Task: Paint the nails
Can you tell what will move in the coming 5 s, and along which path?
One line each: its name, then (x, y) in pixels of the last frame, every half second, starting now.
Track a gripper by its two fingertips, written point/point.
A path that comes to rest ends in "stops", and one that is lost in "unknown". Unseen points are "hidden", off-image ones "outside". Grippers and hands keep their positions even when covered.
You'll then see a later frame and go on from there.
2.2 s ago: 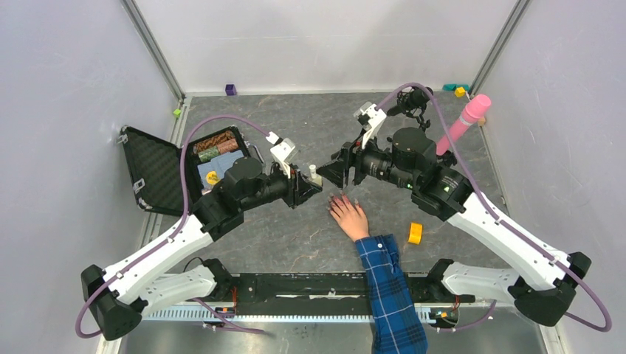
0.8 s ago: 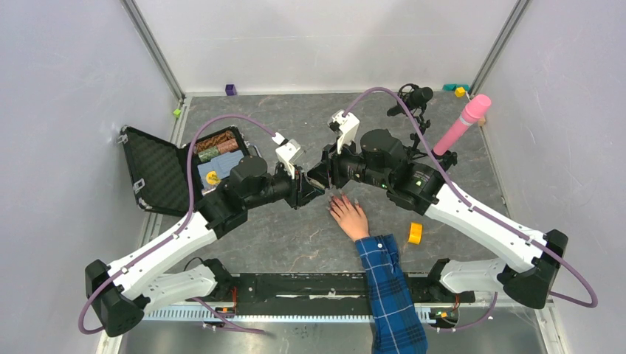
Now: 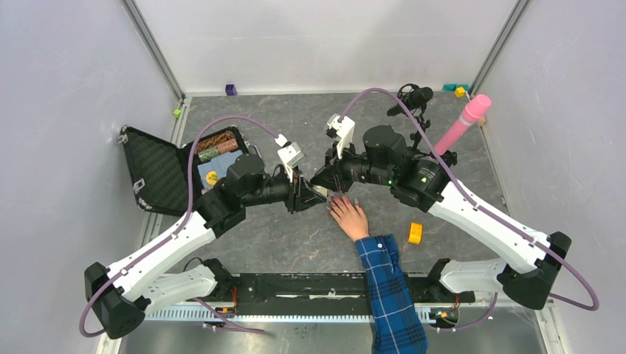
pale nail polish bottle: (320, 191) (324, 216) (323, 210) (320, 193) (318, 187) (318, 186) (319, 186) (322, 193) (326, 205) (325, 207) (321, 194)
white cap with brush: (317, 180) (321, 204) (322, 199) (318, 182) (315, 176) (315, 175) (316, 175) (319, 182) (323, 193) (322, 195) (318, 184)
robot's left gripper: (325, 195)/(327, 199) (328, 221)/(328, 225) (331, 222)/(330, 227) (325, 194)/(327, 197) (322, 189)/(325, 192) (323, 189)/(326, 192) (323, 190)/(326, 193) (327, 198)/(329, 201) (331, 212)/(331, 216) (331, 215)/(331, 219) (327, 198)/(329, 202)
robot's right gripper: (312, 179)/(314, 176) (313, 204)/(314, 201) (311, 216)/(310, 190) (313, 177)/(330, 154) (310, 178)/(320, 168) (309, 176)/(316, 169) (313, 172)/(314, 172) (316, 178)/(316, 178) (318, 192)/(318, 191) (317, 196)/(318, 193) (321, 176)/(330, 155)

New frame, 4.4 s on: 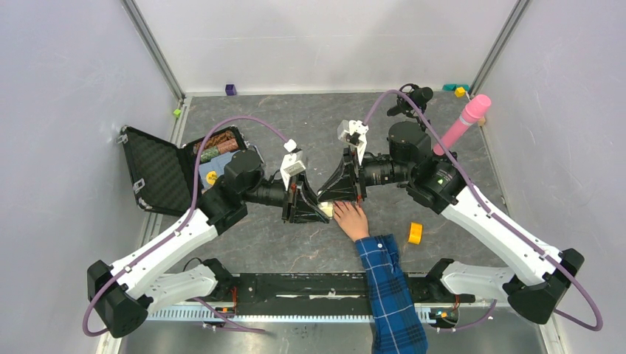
pale nail polish bottle: (326, 208) (322, 196) (318, 183) (319, 185) (319, 186) (320, 188) (320, 190) (320, 189) (322, 193) (325, 201) (327, 208)
white cap with brush: (323, 197) (319, 185) (315, 173) (316, 173) (316, 174) (317, 177) (317, 179) (317, 178) (319, 181) (321, 189) (323, 188)
robot's left gripper: (331, 215)/(331, 220) (329, 201)/(331, 205) (321, 189)/(324, 192) (322, 189)/(325, 192) (323, 191)/(326, 194) (324, 192)/(327, 195) (324, 193)/(327, 196) (324, 193)/(327, 196) (325, 196)/(328, 199) (332, 209)/(332, 213) (332, 216)/(332, 221)
robot's right gripper: (318, 195)/(318, 194) (321, 179)/(328, 157) (322, 169)/(331, 160) (316, 175)/(323, 168) (313, 177)/(320, 171) (310, 180)/(317, 174) (310, 179)/(319, 171) (311, 176)/(317, 170) (312, 176)/(315, 173) (314, 190)/(315, 186) (316, 183)/(316, 179)

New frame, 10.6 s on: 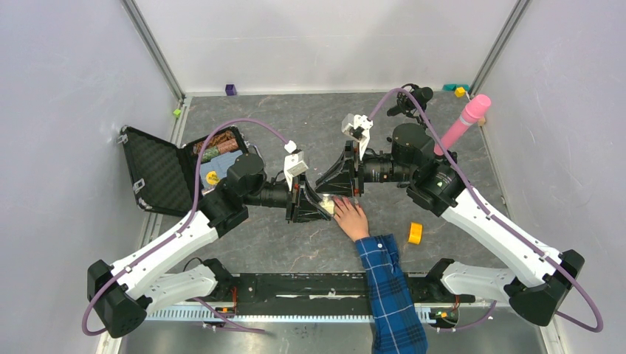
robot's right gripper: (316, 187)/(316, 183) (316, 189)/(316, 185) (318, 174)/(319, 170) (315, 175)/(317, 172) (315, 177)/(316, 174) (315, 180)/(316, 178) (315, 182)/(316, 180) (314, 183)/(315, 180) (316, 177)/(317, 175) stops

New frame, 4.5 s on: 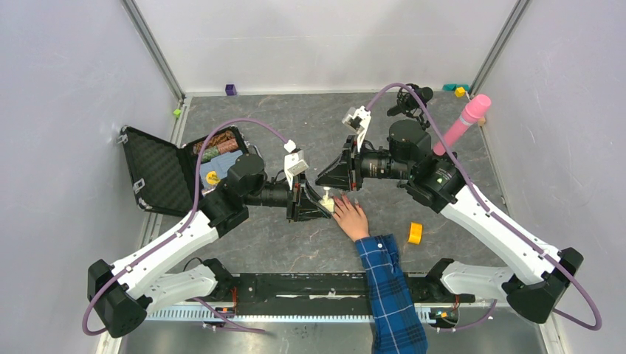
pale nail polish bottle: (327, 203) (327, 203) (324, 198) (307, 178) (299, 170) stops
white cap with brush: (325, 183) (329, 179) (349, 166) (356, 190) (340, 188) hidden hidden hidden hidden hidden hidden
robot's left gripper: (331, 210)/(332, 214) (331, 210)/(332, 214) (327, 203)/(329, 207) (308, 182)/(312, 185) (297, 177)/(301, 179) stops
robot's right gripper: (317, 179)/(318, 176) (321, 173)/(322, 170) (343, 157)/(346, 155) (358, 180)/(362, 179) (339, 172)/(343, 171) (340, 175)/(344, 175) stops

